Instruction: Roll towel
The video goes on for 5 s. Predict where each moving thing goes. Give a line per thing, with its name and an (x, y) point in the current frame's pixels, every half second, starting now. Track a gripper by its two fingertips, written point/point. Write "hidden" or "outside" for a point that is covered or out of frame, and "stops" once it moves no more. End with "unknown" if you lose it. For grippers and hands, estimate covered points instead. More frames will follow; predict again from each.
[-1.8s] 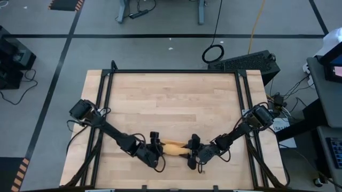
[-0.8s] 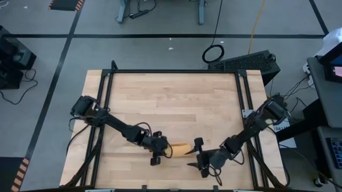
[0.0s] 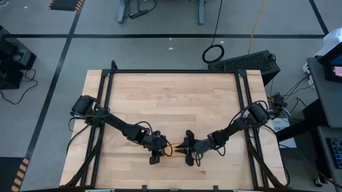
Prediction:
robot's left gripper: (163, 150)/(163, 156) (162, 144)/(161, 155) (162, 147)/(161, 158) (162, 146)/(162, 153) (163, 150)/(162, 154) (163, 150)/(163, 154) (164, 145)/(163, 152) (174, 152)/(172, 159) (174, 152)/(174, 152) (173, 152)/(173, 153) (165, 142)/(165, 142)
robot's right gripper: (175, 150)/(176, 148) (175, 148)/(175, 146) (174, 147)/(175, 146) (174, 147)/(175, 143) (178, 151)/(178, 142) (176, 151)/(176, 149) (176, 150)/(176, 150) (176, 150)/(176, 150) (177, 151)/(177, 151) (176, 151)/(176, 151) (187, 141)/(187, 141)

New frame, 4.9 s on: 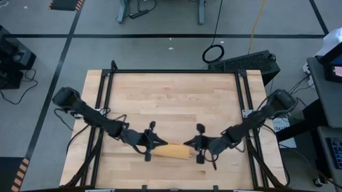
robot's left gripper: (169, 145)/(169, 145) (156, 140)/(156, 141) (147, 127)/(147, 128) (144, 126)/(144, 127) (139, 122)/(139, 122) (134, 120)/(134, 120) (132, 116)/(132, 117) (133, 116)/(133, 116) (134, 115)/(134, 115) (134, 118)/(134, 118) (134, 114)/(134, 114)
robot's right gripper: (182, 144)/(182, 144) (204, 134)/(204, 134) (208, 134)/(208, 134) (208, 131)/(208, 131) (211, 128)/(211, 128) (215, 125)/(215, 125) (218, 123)/(218, 123) (216, 121)/(216, 121) (215, 118)/(215, 118) (215, 119)/(215, 119) (215, 115)/(215, 115)

